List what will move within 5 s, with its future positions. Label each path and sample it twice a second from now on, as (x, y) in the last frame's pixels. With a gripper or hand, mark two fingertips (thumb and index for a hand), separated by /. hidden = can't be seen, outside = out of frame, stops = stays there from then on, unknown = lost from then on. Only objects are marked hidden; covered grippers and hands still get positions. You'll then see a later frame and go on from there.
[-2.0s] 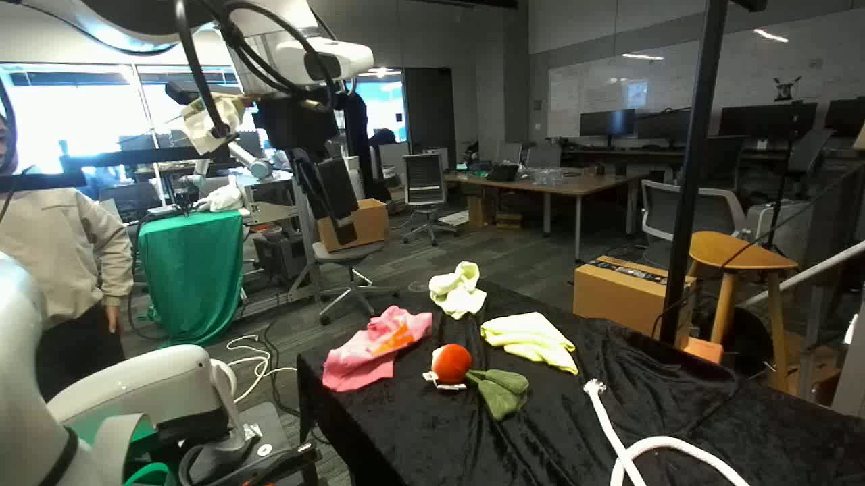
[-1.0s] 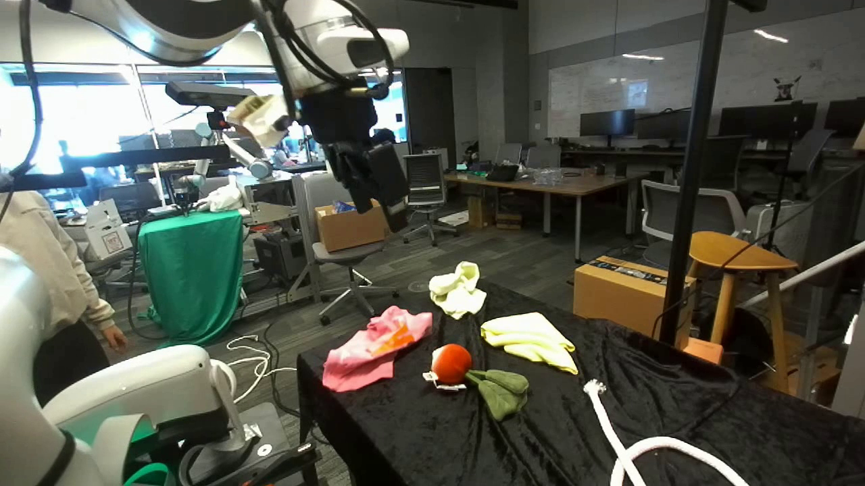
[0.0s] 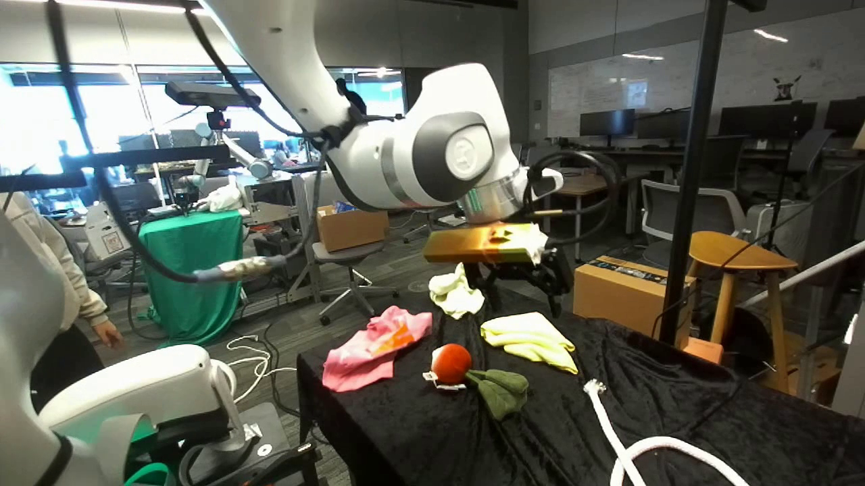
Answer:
white rope: (657, 452) (657, 452) (657, 452) (657, 452) (657, 452) (657, 452) (659, 452) (663, 452) (662, 446) (649, 432) (612, 404)
hand on the left: outside outside (49, 346)/(68, 356) (46, 352)/(67, 364) (33, 371)/(52, 379) (31, 369)/(46, 377) (32, 363)/(47, 370) outside outside outside outside
gripper: (554, 311)/(499, 308) (611, 354)/(553, 349) (619, 405)/(562, 391) (637, 417)/(579, 403) (658, 428)/(596, 417) (672, 446)/(608, 435) (667, 437)/(610, 429) (650, 433)/(629, 429) (639, 413)/(632, 412) (615, 348)/(609, 348) (580, 284)/(575, 282)

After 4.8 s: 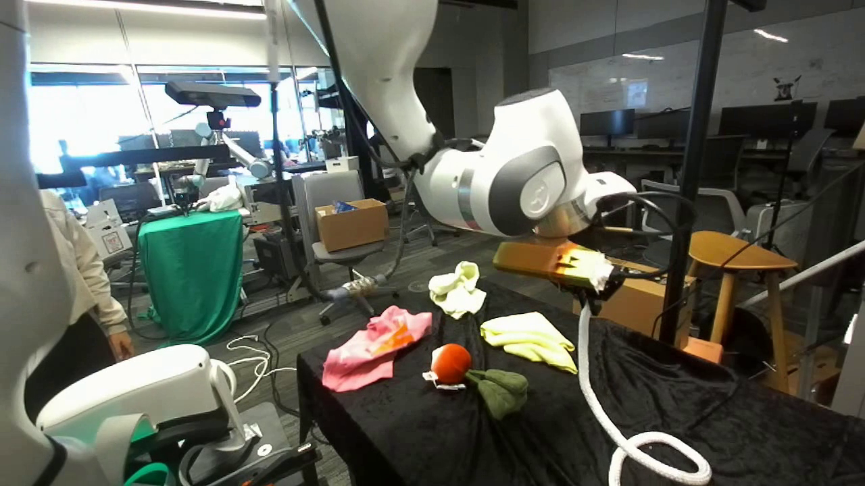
white rope: (637, 423) (576, 376) (515, 330) (398, 254) (335, 243) (419, 275) (468, 298) (461, 313) (457, 337) (457, 368) (458, 380)
hand on the left: outside outside outside (4, 73)/(22, 78) (33, 72)/(59, 75) (67, 99)/(95, 101) (82, 125)/(108, 129) (78, 173)/(107, 175) (83, 223)/(113, 226) (94, 268)/(123, 276) (103, 280)/(134, 288)
gripper: (596, 313)/(590, 311) (551, 237)/(546, 235) (478, 169)/(474, 168) (380, 104)/(377, 103) (347, 82)/(345, 81) (448, 129)/(445, 128) (478, 162)/(474, 161) (457, 191)/(454, 190) (436, 248)/(432, 247) (452, 303)/(449, 301) (485, 338)/(482, 336)

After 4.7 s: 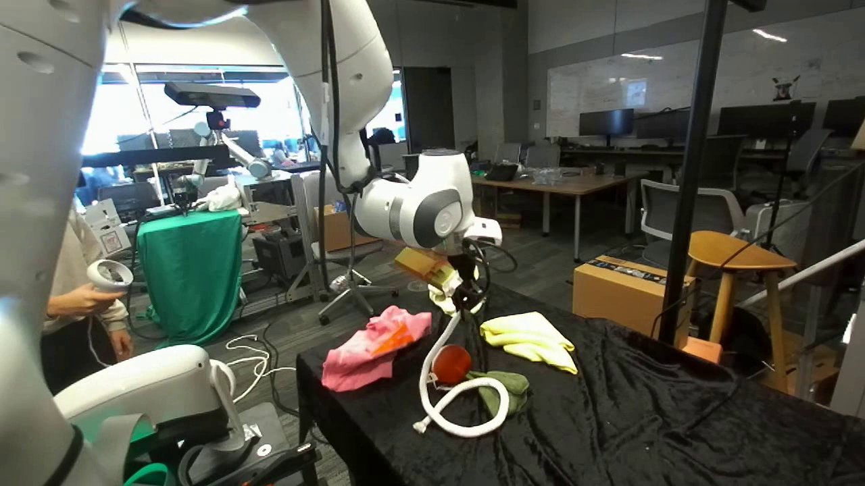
hand on the left: (97, 283)/(127, 293) (106, 278)/(138, 286) (115, 272)/(148, 279) (124, 268)/(159, 274) (132, 286)/(167, 295) (140, 303)/(175, 316) (147, 318)/(181, 333) (141, 315)/(173, 330) (136, 313)/(166, 328) (134, 312)/(164, 327) outside
hand on the right: (114, 351)/(126, 360) (111, 349)/(122, 358) (109, 347)/(119, 356) (107, 345)/(116, 353) (105, 342)/(115, 350) (104, 338)/(114, 347) (103, 335)/(114, 344) outside outside outside outside
gripper: (466, 317)/(462, 315) (488, 343)/(484, 339) (500, 339)/(483, 322) (515, 317)/(489, 298) (521, 310)/(494, 294) (535, 315)/(506, 300) (552, 330)/(522, 315) (557, 340)/(527, 324) (553, 340)/(529, 327) (544, 335)/(538, 331) (539, 331)/(536, 329)

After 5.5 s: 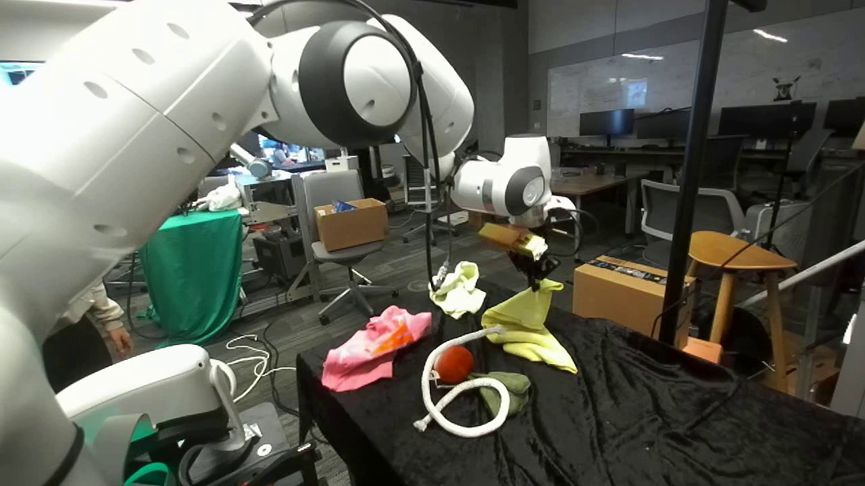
yellow cloth: (528, 327) (531, 309) (532, 288) (522, 256) (498, 285) (474, 318) (449, 351) (451, 365) (453, 378) stops
hand on the left: outside outside outside outside outside outside (68, 225)/(93, 232) (72, 228)/(101, 234) (76, 228)/(110, 235) (92, 218)/(130, 226) (143, 221)/(177, 230)
gripper: (537, 289)/(534, 288) (535, 251)/(532, 250) (533, 221)/(530, 220) (522, 184)/(519, 183) (434, 193)/(432, 193) (411, 233)/(409, 233) (463, 281)/(461, 280) (476, 300)/(474, 299) (471, 314)/(457, 309) (476, 307)/(446, 300) (463, 286)/(428, 286)

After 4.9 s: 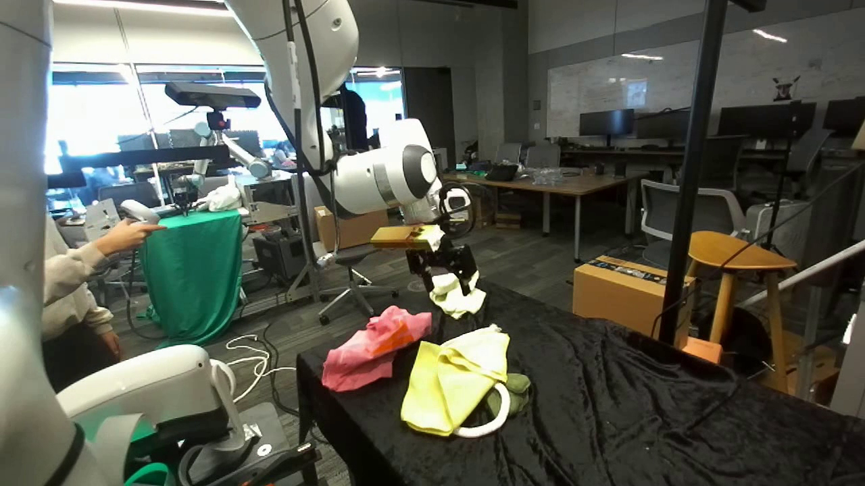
pale yellow-green cloth: (458, 290) (458, 290) (458, 290) (458, 290) (458, 290) (457, 290) (455, 289) (453, 288) (459, 270) (498, 256) (515, 269)
hand on the left: (130, 219)/(165, 228) (179, 228)/(211, 236) (185, 240)/(215, 245) (182, 245)/(211, 248) (179, 251)/(208, 253) (177, 247)/(204, 249) (175, 239)/(197, 241) outside outside outside (43, 140)/(60, 146)
hand on the right: (108, 350)/(119, 360) (144, 336)/(151, 347) (153, 328)/(160, 340) (155, 325)/(162, 337) (155, 323)/(162, 335) (156, 323)/(163, 336) (156, 325)/(163, 337) (157, 325)/(164, 337) (159, 327)/(167, 337) stops
gripper: (467, 292)/(433, 290) (455, 271)/(422, 273) (460, 267)/(430, 267) (463, 273)/(436, 270) (462, 275)/(438, 268) (465, 281)/(442, 273) (458, 280)/(447, 276) (443, 275)/(442, 275) (455, 246)/(453, 245) (497, 218)/(495, 217) (515, 211)/(513, 211)

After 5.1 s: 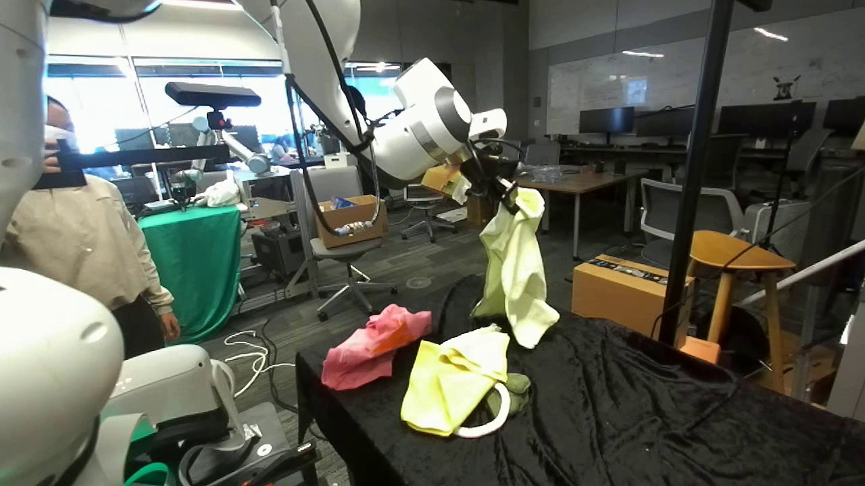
pale yellow-green cloth: (516, 271) (526, 252) (523, 251) (490, 284) (472, 321) (472, 334) stops
hand on the left: (43, 140)/(60, 146) (6, 116)/(26, 122) (1, 117)/(16, 123) (48, 185)/(80, 187) (74, 215)/(108, 225) (76, 220)/(112, 229) (80, 209)/(116, 219) (96, 197)/(135, 202) (119, 212)/(158, 220) (136, 226)/(175, 236) (136, 233)/(172, 247)
gripper: (516, 210)/(514, 209) (521, 188)/(518, 187) (517, 176)/(514, 176) (480, 211)/(478, 211) (453, 274)/(451, 273) (455, 303)/(452, 302) (467, 302)/(447, 296) (470, 284)/(442, 278) (450, 264)/(421, 263) (443, 273)/(411, 273) (420, 293)/(389, 285)

